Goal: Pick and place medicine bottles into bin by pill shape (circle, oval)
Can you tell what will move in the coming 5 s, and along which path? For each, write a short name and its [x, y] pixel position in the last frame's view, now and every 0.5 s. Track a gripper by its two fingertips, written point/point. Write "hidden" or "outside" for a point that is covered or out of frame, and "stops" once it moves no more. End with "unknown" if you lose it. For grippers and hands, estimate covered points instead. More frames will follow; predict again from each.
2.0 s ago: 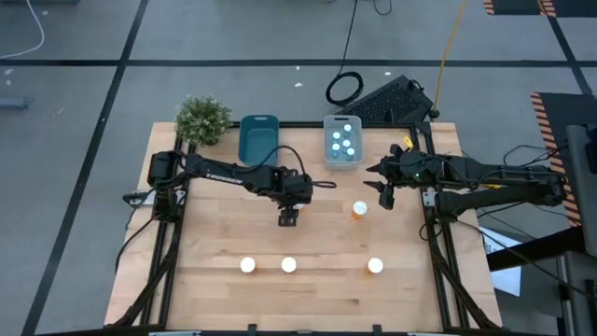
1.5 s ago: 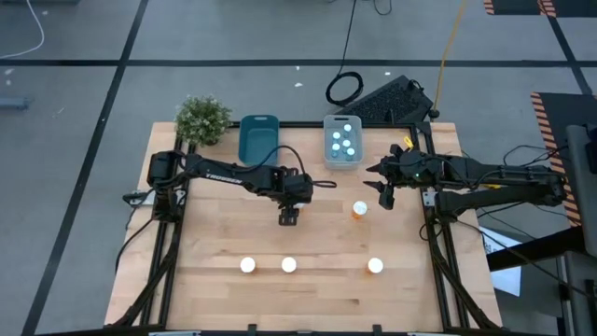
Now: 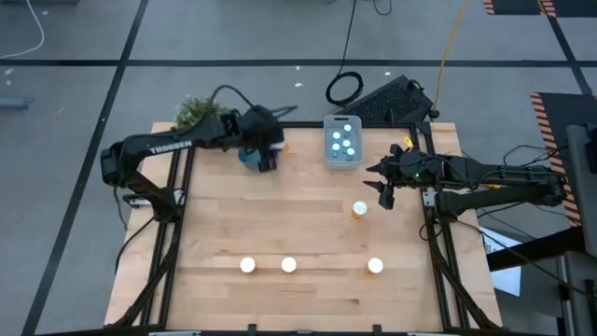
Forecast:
amber pill bottle with white cap: [280, 147] [270, 138] [260, 129] [255, 125] [257, 128] [255, 129] hidden hidden [255, 129] stops
robot's left gripper: [278, 134]/[280, 147] [259, 112]/[264, 123] [249, 113]/[255, 123] [251, 123]/[257, 132] [250, 122]/[256, 132] [251, 121]/[258, 132] [260, 121]/[266, 134] [273, 146]/[276, 161] [281, 178]/[279, 194] [282, 215]/[278, 232] [292, 211]/[288, 229]
robot's right gripper: [364, 181]/[367, 170] [364, 180]/[366, 169] [362, 178]/[364, 167] [361, 178]/[364, 167] [361, 178]/[364, 167] [361, 178]/[364, 167] [364, 181]/[367, 170] [369, 197]/[373, 187] [369, 215]/[372, 205] [368, 221]/[371, 212] [365, 217]/[367, 208]

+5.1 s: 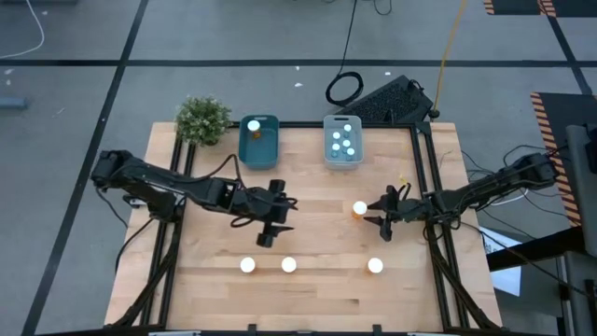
amber pill bottle with white cap: [359, 210] [359, 210] [358, 210] [351, 210] [343, 210] [344, 212] [347, 213] [347, 213] [337, 211] [337, 211] [331, 212]
robot's left gripper: [298, 208]/[294, 226] [306, 198]/[303, 216] [306, 197]/[303, 214] [307, 197]/[304, 214] [305, 198]/[302, 215] [326, 200]/[324, 219] [324, 194]/[323, 216] stops
robot's right gripper: [364, 217]/[365, 208] [362, 217]/[364, 208] [356, 219]/[358, 209] [346, 219]/[348, 211] [340, 217]/[341, 209] [339, 218]/[340, 210] [343, 219]/[344, 211] [343, 219]/[345, 210] [343, 221]/[346, 209] [341, 222]/[344, 209] [334, 221]/[336, 209]

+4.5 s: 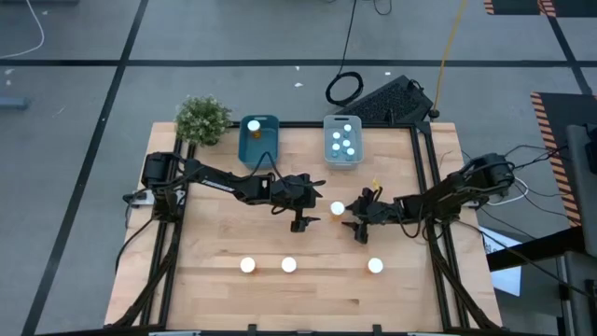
amber pill bottle with white cap: [337, 211] [331, 212] [324, 212] [318, 213] [317, 213] [316, 213] [316, 213] [316, 212] [314, 208] [300, 183] [282, 146]
robot's left gripper: [322, 196]/[320, 218] [321, 196]/[319, 218] [319, 191]/[318, 213] [316, 192]/[312, 214] [316, 197]/[312, 219] [318, 199]/[313, 220] [319, 203]/[316, 217] [320, 203]/[316, 216] [319, 203]/[315, 215] [303, 165]/[302, 178] [269, 110]/[274, 122]
robot's right gripper: [341, 222]/[344, 209] [334, 221]/[336, 209] [331, 219]/[333, 210] [317, 221]/[318, 211] [314, 220]/[315, 210] [314, 220]/[315, 210] [314, 220]/[315, 210] [314, 220]/[315, 210] [314, 220]/[316, 210] [328, 221]/[331, 207] [338, 218]/[340, 204]

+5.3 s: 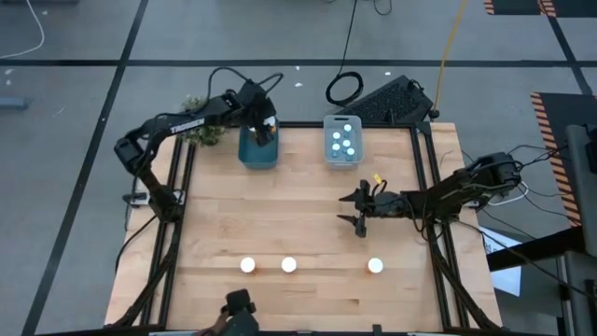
robot's left gripper: [268, 116]/[272, 127] [267, 120]/[271, 131] [266, 123]/[271, 133] [266, 126]/[270, 136] [265, 123]/[271, 137] [267, 115]/[273, 131] [276, 165]/[277, 184] [279, 204]/[277, 225] [282, 209]/[279, 230] stops
robot's right gripper: [336, 215]/[338, 200] [336, 213]/[338, 199] [336, 213]/[338, 199] [336, 213]/[338, 199] [336, 213]/[339, 199] [337, 214]/[339, 200] [338, 215]/[340, 201] [349, 231]/[350, 217] [379, 249]/[378, 234] [382, 269]/[380, 254] [374, 274]/[372, 258]

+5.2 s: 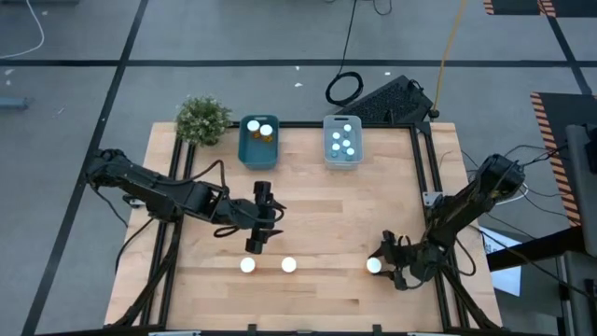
amber pill bottle with white cap: [373, 266] [371, 263] [356, 249] [340, 234] stops
robot's left gripper: [287, 208]/[284, 229] [290, 203]/[288, 225] [298, 199]/[298, 220] [306, 215]/[303, 235] [321, 228]/[315, 247] [334, 217]/[329, 236] [345, 214]/[338, 238] [347, 216]/[342, 236] [347, 220]/[341, 238] stops
robot's right gripper: [373, 274]/[370, 259] [370, 272]/[368, 262] [351, 258]/[351, 248] [336, 243]/[338, 233] [338, 242]/[341, 233] stops

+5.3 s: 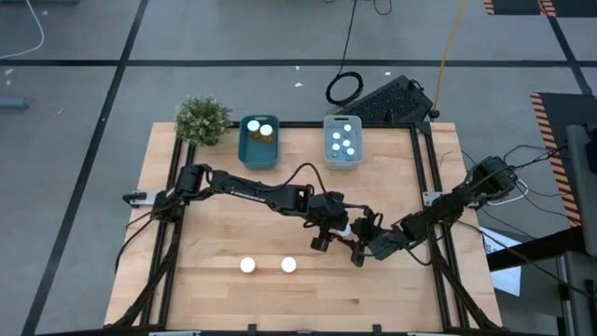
amber pill bottle with white cap: [342, 231] [339, 226] [330, 216] [303, 183] [275, 150] [262, 137] [259, 138] [255, 140] stops
robot's left gripper: [346, 222]/[341, 235] [345, 222]/[341, 235] [334, 210]/[330, 224] [310, 163]/[308, 178] [270, 133]/[272, 146] [253, 129]/[259, 140] stops
robot's right gripper: [338, 239]/[341, 229] [337, 242]/[342, 227] [337, 242]/[344, 223] [338, 242]/[344, 223] [337, 241]/[343, 222] [333, 232]/[340, 213] stops

